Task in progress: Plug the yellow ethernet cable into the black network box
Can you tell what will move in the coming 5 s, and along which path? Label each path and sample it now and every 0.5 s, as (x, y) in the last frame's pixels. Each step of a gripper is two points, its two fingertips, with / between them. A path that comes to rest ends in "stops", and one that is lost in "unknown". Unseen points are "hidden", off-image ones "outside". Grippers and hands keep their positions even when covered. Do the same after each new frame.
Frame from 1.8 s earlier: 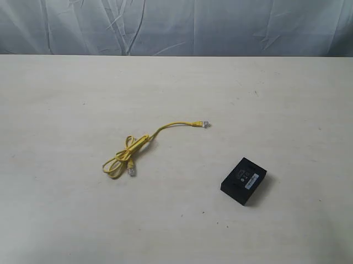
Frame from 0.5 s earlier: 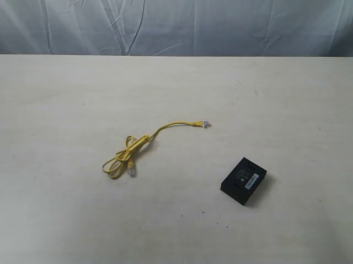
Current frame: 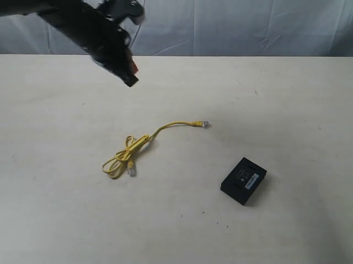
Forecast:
yellow ethernet cable: (138, 147) (138, 147) (138, 147) (132, 151) (105, 169) (78, 186) (75, 192) (78, 187) (80, 183) (82, 181) (88, 191)
robot's left gripper: (138, 74)/(138, 74) (177, 115)/(178, 118) (182, 114)/(182, 126) (183, 125)/(183, 126) (115, 116)/(115, 118) (111, 123)/(112, 125) (110, 128)/(110, 130) (112, 121)/(113, 123) (113, 119)/(113, 121) (115, 117)/(116, 119) (115, 116)/(116, 118)
robot's right gripper: outside outside outside outside outside outside outside (337, 155)/(337, 155) (233, 194)/(233, 194) (227, 205)/(227, 205) (255, 201)/(255, 201)

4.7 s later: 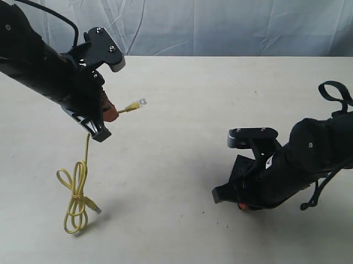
yellow ethernet cable: (82, 181) (93, 197) (103, 214) (116, 226) (138, 224) (151, 223) (150, 224) (151, 224) (153, 223) (156, 221) (157, 221)
robot's left gripper: (115, 117)/(116, 118) (115, 116)/(116, 118) (128, 124)/(129, 126) (169, 183)/(169, 185) (199, 185)/(200, 187) (204, 185)/(205, 187) (204, 186)/(205, 187) (205, 182)/(206, 184) (206, 181)/(207, 183) (203, 176)/(204, 177) (207, 177)/(208, 179)
robot's right gripper: (239, 205)/(239, 205) (263, 199)/(263, 199) (281, 182)/(281, 182) (268, 167)/(268, 167) (272, 162)/(272, 162) (264, 166)/(264, 166) (254, 165)/(254, 165) (254, 165)/(254, 165) (251, 168)/(251, 168) (255, 166)/(255, 166) (255, 167)/(255, 167)

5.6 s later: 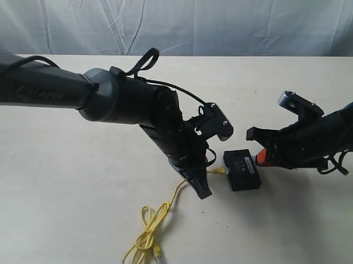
robot's left gripper: (204, 176)/(205, 178) (196, 155)/(202, 168) (72, 71)/(72, 71) outside outside outside outside outside outside outside outside
robot's right gripper: (256, 162)/(256, 162) (266, 134)/(266, 134) (350, 93)/(350, 93) outside outside outside outside outside outside stops

